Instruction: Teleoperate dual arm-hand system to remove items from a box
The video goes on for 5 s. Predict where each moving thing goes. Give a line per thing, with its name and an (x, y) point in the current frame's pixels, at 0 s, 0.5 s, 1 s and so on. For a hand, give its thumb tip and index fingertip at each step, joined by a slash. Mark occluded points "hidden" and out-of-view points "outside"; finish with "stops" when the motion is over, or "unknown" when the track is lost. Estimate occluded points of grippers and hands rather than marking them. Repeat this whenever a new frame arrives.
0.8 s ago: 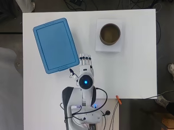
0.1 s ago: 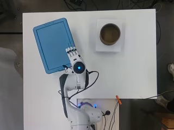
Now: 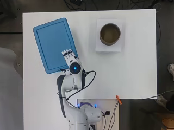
blue plastic lid: (56, 46) (56, 46) (52, 41) (45, 44) (40, 72) (45, 106) (52, 95) (53, 92) stops
white five-fingered robot hand: (61, 70)/(62, 52) (60, 69)/(60, 55) (56, 62)/(54, 53) (49, 59)/(44, 56) (40, 80)/(32, 81) (42, 111)/(31, 112) (40, 106)/(34, 94) (52, 67)/(52, 53) (56, 54)/(53, 42) (56, 52)/(54, 47) (56, 49)/(54, 45)

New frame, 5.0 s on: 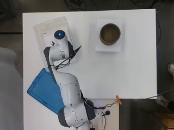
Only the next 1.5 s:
white five-fingered robot hand: (56, 49)/(54, 45) (97, 50)/(94, 46) (103, 41)/(100, 34) (108, 34)/(106, 25)

